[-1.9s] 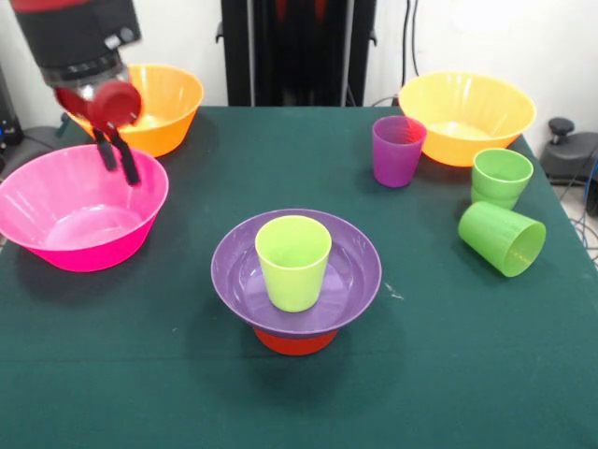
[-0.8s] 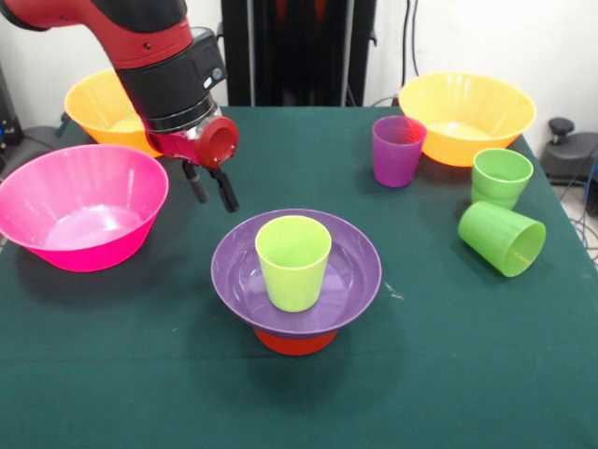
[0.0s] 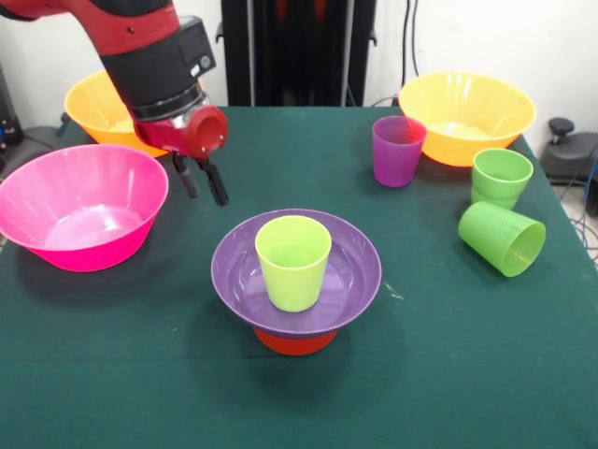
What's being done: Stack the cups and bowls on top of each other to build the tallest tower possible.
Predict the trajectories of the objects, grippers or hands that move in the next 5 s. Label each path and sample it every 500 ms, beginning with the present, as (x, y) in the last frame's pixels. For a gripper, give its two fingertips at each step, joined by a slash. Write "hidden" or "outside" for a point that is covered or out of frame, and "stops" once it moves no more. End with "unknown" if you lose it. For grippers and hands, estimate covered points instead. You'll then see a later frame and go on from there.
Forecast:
gripper: (219, 204)/(197, 197) (210, 152)/(186, 146) (216, 124)/(191, 119) (233, 146)/(210, 141) (213, 131)/(193, 127) (166, 75)/(148, 71) (192, 77)/(170, 74) (223, 102)/(199, 101) (213, 102)/(191, 100) (177, 92)/(157, 89) (187, 114)/(166, 112)

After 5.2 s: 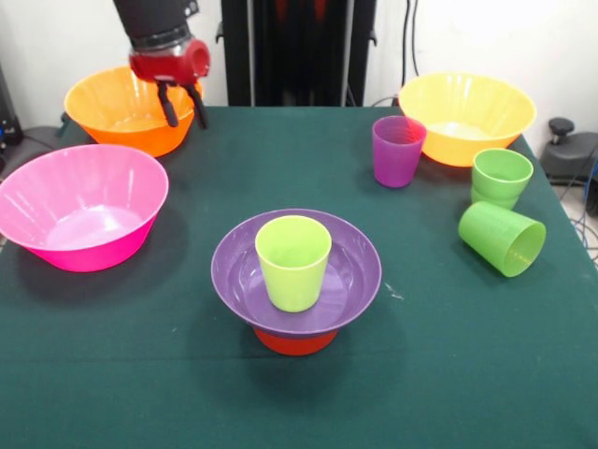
orange bowl: (134, 109) (133, 109) (127, 107) (117, 106) (108, 105) (102, 108) (102, 108) (102, 108) (101, 107) (92, 105) (80, 104)
gripper: (195, 122)/(173, 119) (220, 137)/(199, 136) (201, 133)/(181, 132) (164, 119)/(144, 116) (197, 132)/(175, 131) (201, 133)/(179, 133) (171, 108)/(149, 106) (166, 97)/(144, 95) (194, 118)/(172, 118) (186, 117)/(166, 117) (146, 86)/(128, 85)

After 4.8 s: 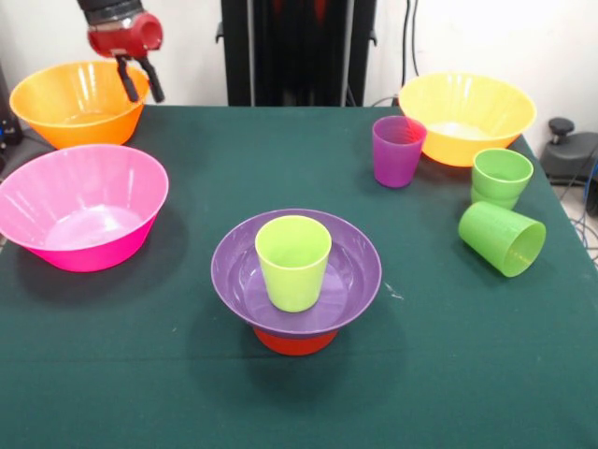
gripper: (158, 100)/(139, 99) (128, 52)/(109, 51) (120, 37)/(100, 35) (117, 67)/(93, 64) (103, 98)/(78, 98) (103, 109)/(78, 110) (102, 69)/(74, 71) (122, 59)/(92, 61) (176, 91)/(146, 94) (192, 102)/(164, 106) (170, 97)/(144, 101)

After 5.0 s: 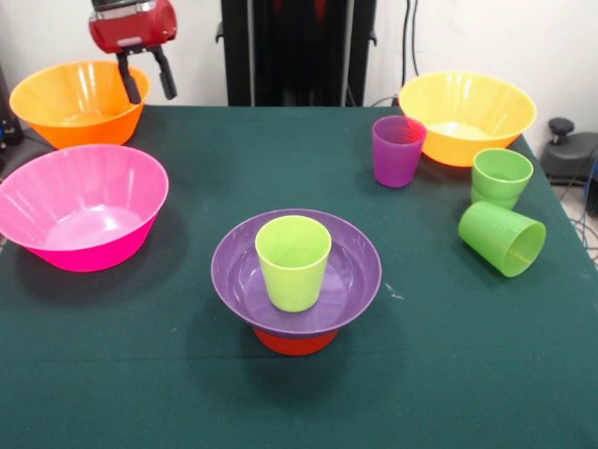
gripper: (168, 96)/(142, 100) (147, 74)/(121, 77) (177, 87)/(151, 90) (200, 100)/(175, 105) (177, 89)/(152, 93) (149, 76)/(123, 78) (184, 103)/(156, 105) (173, 119)/(147, 122) (108, 71)/(88, 72) (120, 72)/(98, 73) (153, 123)/(129, 127)

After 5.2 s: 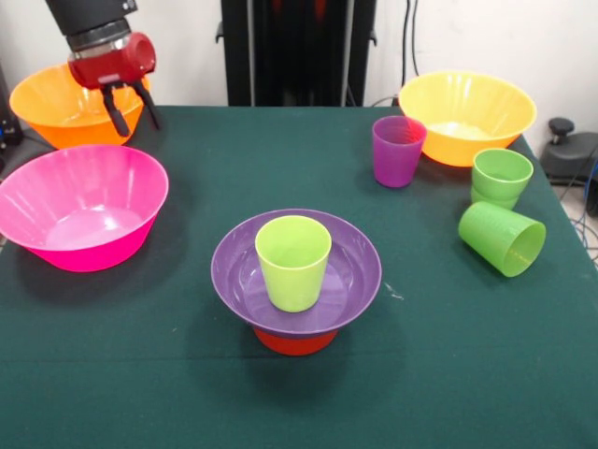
gripper: (157, 131)/(134, 135) (165, 143)/(142, 147) (144, 131)/(120, 135) (118, 106)/(89, 108) (142, 128)/(110, 131) (162, 141)/(131, 144) (137, 124)/(108, 126) (108, 69)/(81, 71) (125, 74)/(98, 77) (123, 64)/(97, 66) (101, 13)/(74, 11)

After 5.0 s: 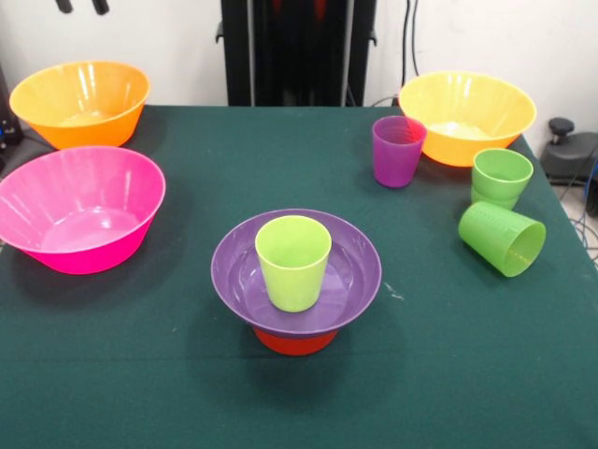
gripper: (101, 13)/(74, 11) (148, 26)/(117, 24) (192, 43)/(161, 42) (172, 41)/(144, 38) (171, 54)/(145, 52) (183, 68)/(158, 67) (169, 65)/(146, 64) (136, 34)/(111, 29) (109, 30)/(82, 23) (103, 87)/(74, 81) (125, 112)/(97, 109)

